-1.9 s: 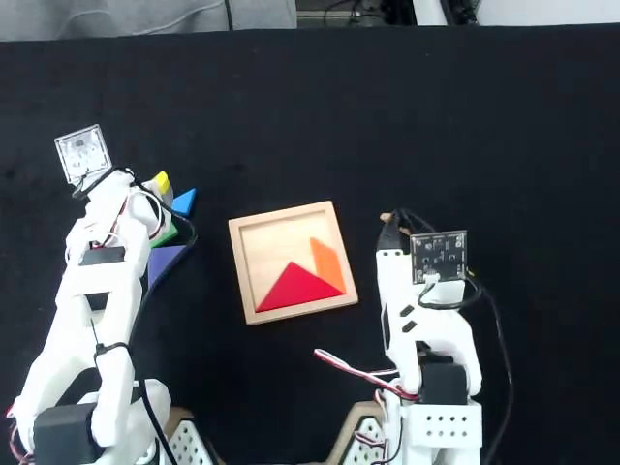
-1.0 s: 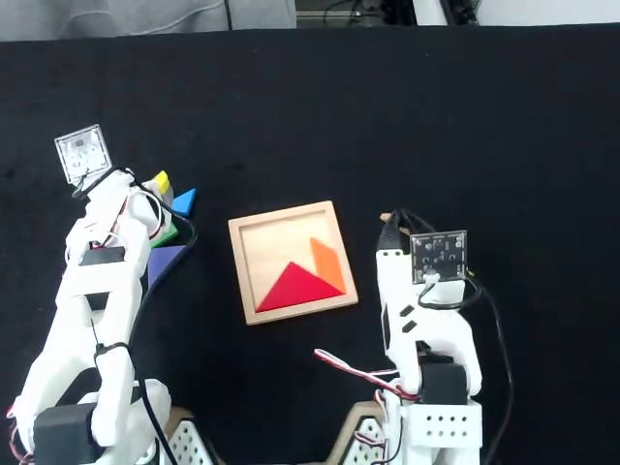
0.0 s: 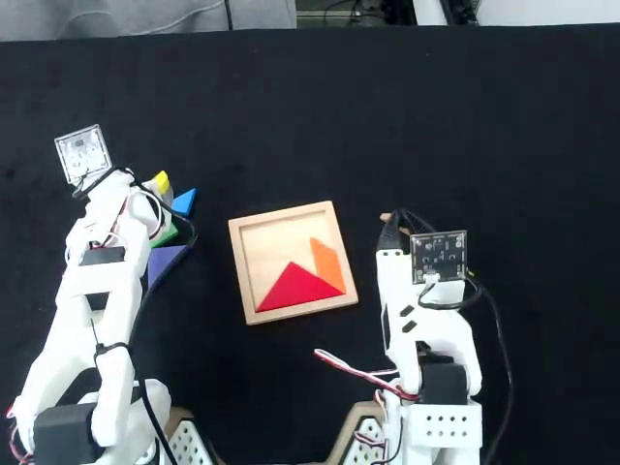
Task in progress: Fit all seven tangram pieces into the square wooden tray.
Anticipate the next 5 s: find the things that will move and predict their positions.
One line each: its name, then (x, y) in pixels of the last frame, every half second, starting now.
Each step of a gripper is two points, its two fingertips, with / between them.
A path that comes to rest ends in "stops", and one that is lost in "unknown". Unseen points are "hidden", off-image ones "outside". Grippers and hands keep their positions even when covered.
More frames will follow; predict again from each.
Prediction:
right gripper: (394, 213)/(402, 211) (394, 213)/(402, 211) (394, 213)/(402, 211) (394, 213)/(402, 211) (394, 213)/(402, 211) (394, 213)/(402, 211) (398, 216)/(406, 214) (419, 231)/(428, 229) (437, 244)/(445, 242) (439, 255)/(443, 247) (432, 265)/(435, 243)

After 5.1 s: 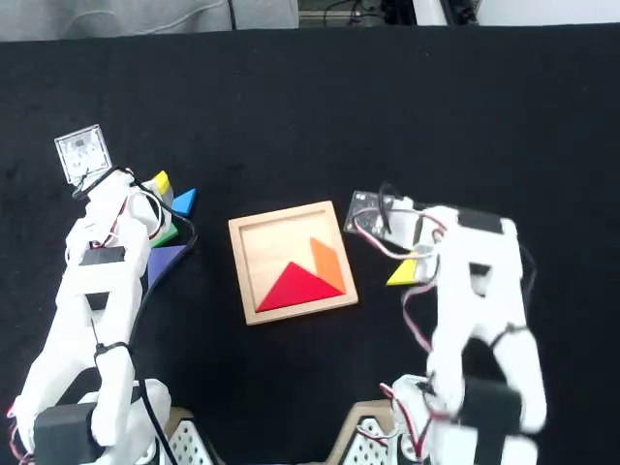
large yellow triangle: (426, 265) (426, 265) (426, 265) (426, 266) (426, 266) (413, 281) (406, 288) (408, 296) (407, 295) (395, 288) (337, 262)
right gripper: (431, 267)/(433, 242) (431, 273)/(431, 242) (430, 278)/(429, 242) (430, 282)/(427, 241) (428, 285)/(426, 241) (422, 298)/(417, 253) (412, 310)/(404, 272) (410, 303)/(406, 290) (409, 302)/(406, 288) (396, 295)/(395, 282) (336, 267)/(341, 259)

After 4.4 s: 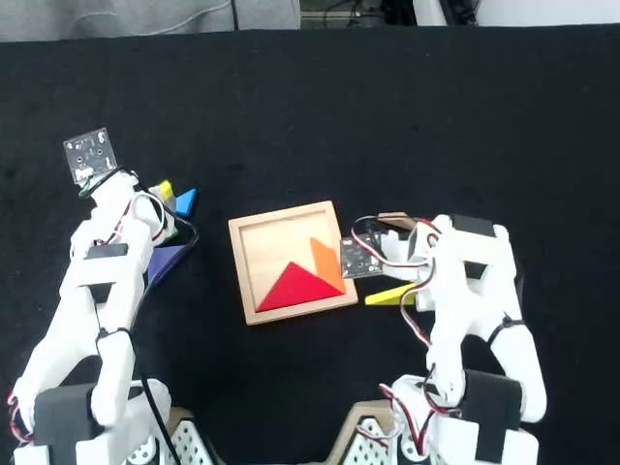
large yellow triangle: (406, 294) (349, 267) (292, 241) (256, 231) (252, 243) (248, 254) (250, 259) (251, 264) (254, 263) stops
left gripper: (167, 183)/(157, 189) (160, 183)/(150, 189) (153, 184)/(144, 190) stops
right gripper: (408, 300)/(406, 287) (348, 273)/(352, 264) (288, 245)/(298, 241) (250, 233)/(264, 231) (246, 244)/(259, 241) (243, 253)/(256, 250) (244, 255)/(256, 253) (244, 258)/(257, 255) (257, 248)/(273, 244) (270, 239)/(289, 234) (268, 239)/(288, 232)

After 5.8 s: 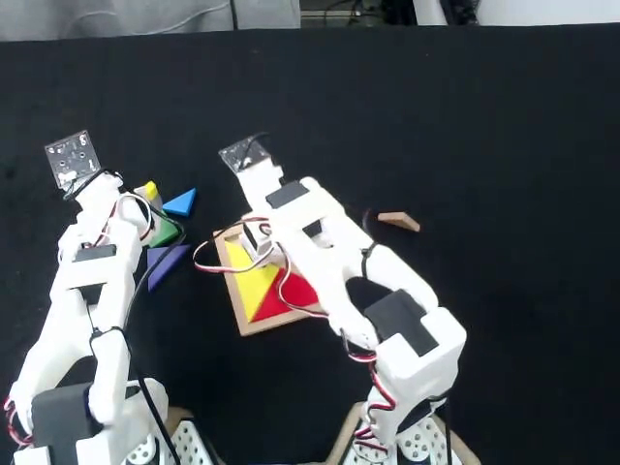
large yellow triangle: (252, 276) (252, 276) (252, 276) (252, 276) (252, 276) (267, 260) stops
square wooden tray: (282, 267) (282, 267) (282, 267) (282, 267) (283, 266) (298, 258) stops
large red triangle: (290, 294) (290, 294) (290, 294) (290, 294) (291, 294) (301, 284) stops
orange parallelogram: hidden (317, 265) (317, 265) (317, 265) (318, 265) (332, 261) stops
left gripper: (152, 184)/(142, 190) (152, 184)/(142, 190) (152, 184)/(142, 190) (152, 184)/(142, 190) (152, 184)/(142, 190) (152, 184)/(142, 190) (154, 181)/(143, 184) (182, 189)/(167, 185) (199, 210)/(168, 191) (199, 217)/(165, 193) (195, 220)/(162, 195)
right gripper: (252, 251)/(270, 240) (266, 247)/(285, 236) (284, 234)/(302, 226) (302, 221)/(319, 215) (308, 219)/(325, 213) (330, 217)/(347, 213) (335, 218)/(352, 215) (352, 213)/(370, 211) stops

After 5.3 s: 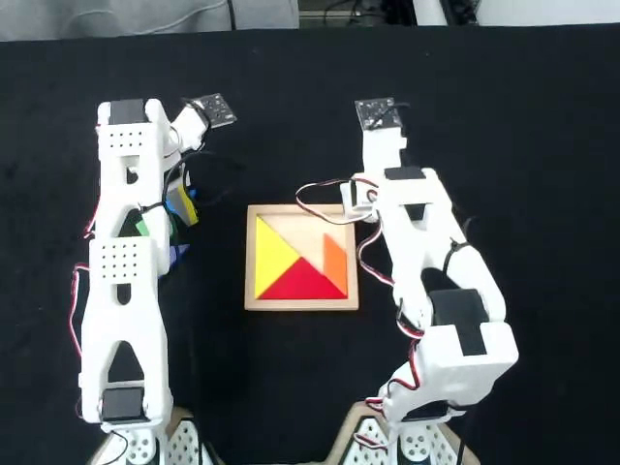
green square: (158, 229) (158, 229) (158, 229) (158, 229) (158, 229) (158, 229) (154, 227) (148, 224) (146, 224) (139, 227) (139, 227)
left gripper: (193, 222)/(161, 197) (191, 222)/(161, 197) (189, 221)/(161, 197) (187, 220)/(161, 197) (190, 219)/(163, 196) (192, 219)/(164, 196) (195, 212)/(169, 195) (200, 203)/(176, 191) (196, 206)/(170, 185) (170, 218)/(156, 185) (179, 221)/(169, 188)

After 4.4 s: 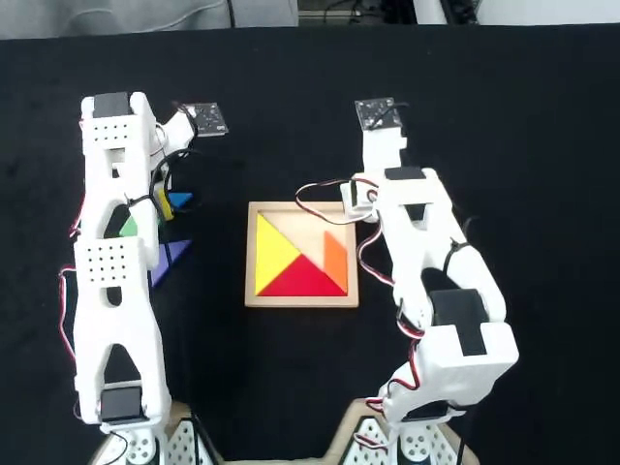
left gripper: (168, 217)/(154, 184) (177, 220)/(166, 188) (177, 222)/(168, 189) (173, 224)/(164, 189) (169, 212)/(164, 189) (174, 213)/(168, 190) (184, 217)/(174, 191) stops

